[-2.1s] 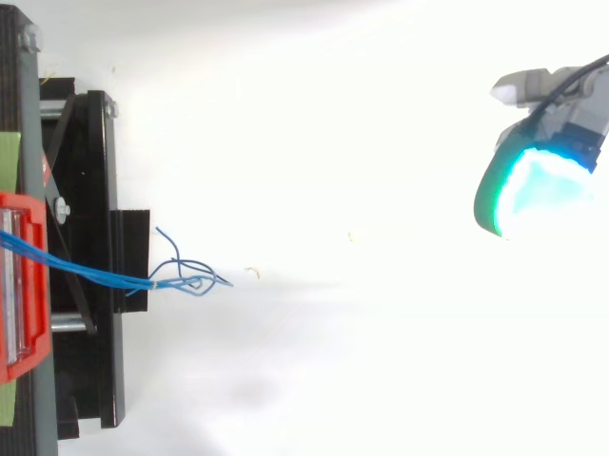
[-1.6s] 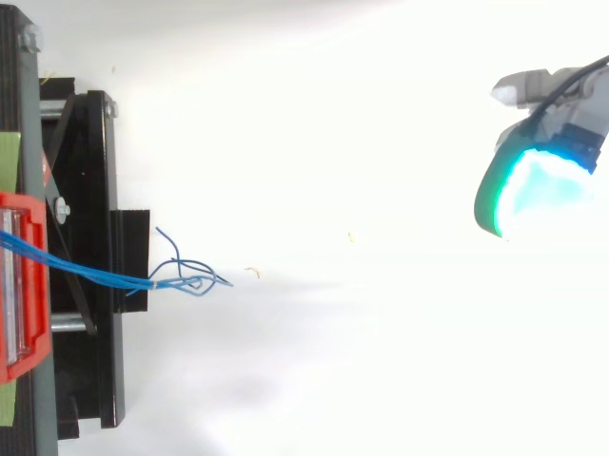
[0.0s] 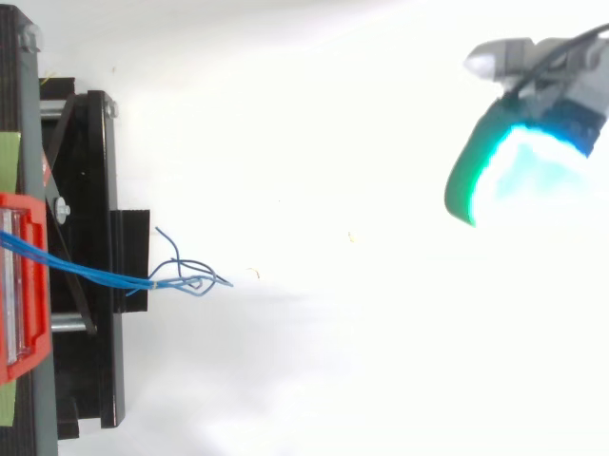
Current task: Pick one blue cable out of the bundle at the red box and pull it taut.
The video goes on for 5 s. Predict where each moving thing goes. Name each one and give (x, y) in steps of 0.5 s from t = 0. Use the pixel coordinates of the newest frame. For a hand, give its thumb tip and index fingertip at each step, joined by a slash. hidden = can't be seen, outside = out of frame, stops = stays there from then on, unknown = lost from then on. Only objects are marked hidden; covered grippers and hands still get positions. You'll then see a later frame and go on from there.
five-fingered robot hand: (607, 318)/(485, 223) (607, 219)/(471, 119) (574, 279)/(410, 190) (487, 286)/(339, 208) (403, 286)/(272, 200) (275, 288)/(181, 224) (228, 300)/(143, 246) (205, 314)/(119, 265) (196, 318)/(117, 274) (176, 317)/(133, 288) (171, 318)/(136, 296)

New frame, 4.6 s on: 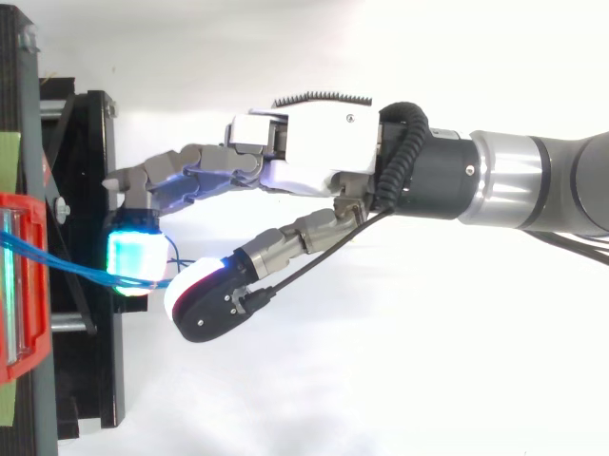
blue cable: (133, 281) (133, 284) (133, 287) (133, 283) (133, 282) (133, 281) (133, 281) (133, 281) (133, 278) (134, 273) (135, 268)
blue cable: (136, 283) (136, 286) (136, 290) (136, 286) (136, 285) (136, 284) (136, 284) (136, 283) (136, 280) (137, 275) (137, 270)
blue cable: (131, 285) (131, 288) (131, 291) (131, 288) (131, 287) (131, 286) (131, 286) (131, 285) (131, 282) (132, 277) (133, 272)
five-fingered robot hand: (172, 316)/(136, 291) (171, 319)/(136, 297) (169, 321)/(135, 304) (168, 328)/(135, 306) (165, 335)/(135, 311) (162, 341)/(133, 317) (157, 341)/(131, 318) (149, 333)/(128, 315) (143, 328)/(127, 316) (142, 323)/(121, 308) (140, 318)/(114, 301)

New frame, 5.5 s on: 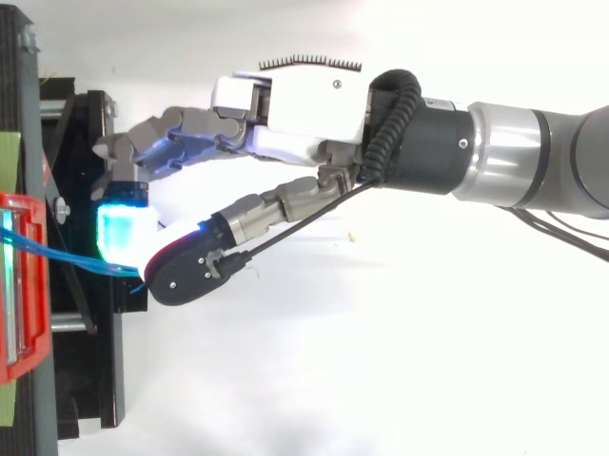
blue cable: (133, 269) (133, 270) (131, 271) (136, 271) (144, 274) (160, 279) (175, 290) (175, 299) (174, 301) (173, 300) (192, 300)
blue cable: (135, 272) (134, 272) (133, 274) (137, 273) (144, 276) (158, 281) (172, 292) (172, 301) (171, 303) (169, 302) (186, 302)
blue cable: (131, 275) (131, 276) (129, 277) (134, 275) (140, 278) (155, 283) (168, 294) (168, 303) (167, 305) (166, 304) (181, 304)
five-fingered robot hand: (145, 279)/(127, 265) (149, 286)/(132, 270) (156, 296)/(140, 279) (145, 302)/(130, 288) (140, 303)/(128, 293) (150, 309)/(140, 298) (171, 323)/(162, 310) (181, 341)/(167, 318) (182, 348)/(166, 322) (179, 348)/(165, 324) (187, 342)/(183, 324)

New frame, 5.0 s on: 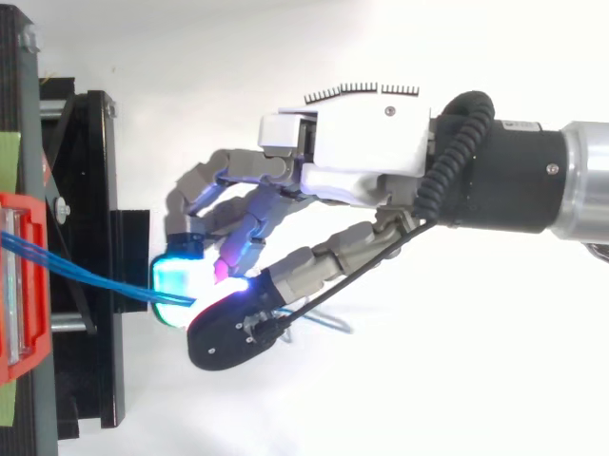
blue cable: (192, 300) (194, 303) (195, 305) (195, 310) (193, 316) (190, 321) (187, 320) (186, 321) stops
blue cable: (186, 302) (188, 305) (190, 307) (190, 312) (188, 319) (185, 326) (181, 326) stops
blue cable: (181, 304) (183, 307) (185, 309) (185, 313) (183, 321) (180, 329) (177, 336) (175, 339) stops
five-fingered robot hand: (187, 342)/(183, 324) (198, 350)/(190, 324) (210, 358)/(197, 324) (192, 347)/(197, 329) (195, 359)/(194, 335) (201, 372)/(191, 339) (200, 373)/(191, 337) (204, 373)/(192, 338) (202, 373)/(193, 340) (187, 364)/(193, 341) (192, 369)/(192, 342)

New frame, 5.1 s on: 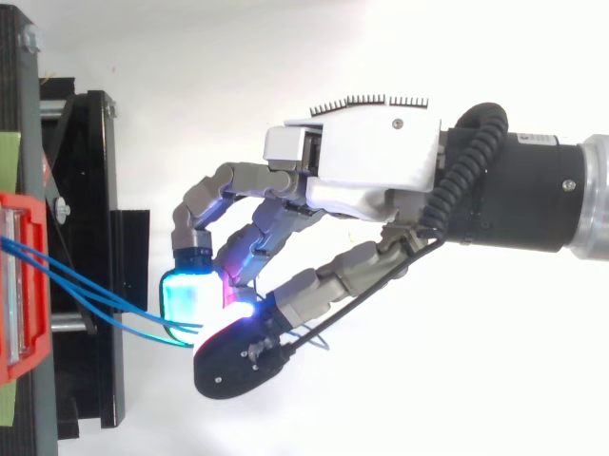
blue cable: (183, 324) (183, 318) (183, 312) (183, 308) (184, 309) (182, 312) (174, 316) (180, 316) (183, 317) (184, 317) (188, 316)
blue cable: (176, 328) (176, 323) (176, 318) (176, 314) (176, 315) (172, 319) (163, 325) (169, 329) (171, 329) stops
blue cable: (172, 343) (172, 339) (172, 335) (172, 332) (172, 333) (169, 338) (159, 347) (165, 348) (167, 348) (169, 348) (171, 352)
five-fingered robot hand: (193, 370)/(191, 342) (197, 369)/(188, 337) (201, 368)/(184, 332) (200, 364)/(181, 328) (179, 354)/(183, 330) (175, 357)/(179, 335) (177, 374)/(163, 339) (193, 383)/(165, 340) (184, 381)/(169, 341) (191, 387)/(173, 342) (187, 385)/(176, 342)

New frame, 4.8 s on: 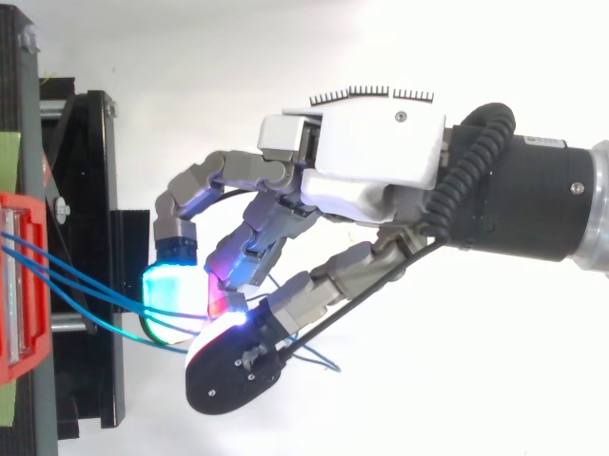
blue cable: (188, 316) (193, 316) (194, 314) (188, 315) (187, 318) (192, 317) (198, 312) (227, 272) (256, 241) (273, 232) (290, 222)
blue cable: (176, 329) (178, 329) (177, 329) (145, 338) (131, 340) (137, 340) stops
blue cable: (171, 349) (173, 354) (172, 353) (140, 348) (126, 340) (132, 340) stops
five-fingered robot hand: (186, 383)/(175, 342) (176, 378)/(178, 342) (167, 370)/(182, 341) (186, 386)/(178, 341) (176, 376)/(175, 342) (157, 355)/(176, 340) (163, 349)/(185, 335) (220, 311)/(243, 294) (277, 286)/(291, 268) (316, 285)/(313, 266) (354, 283)/(335, 264)

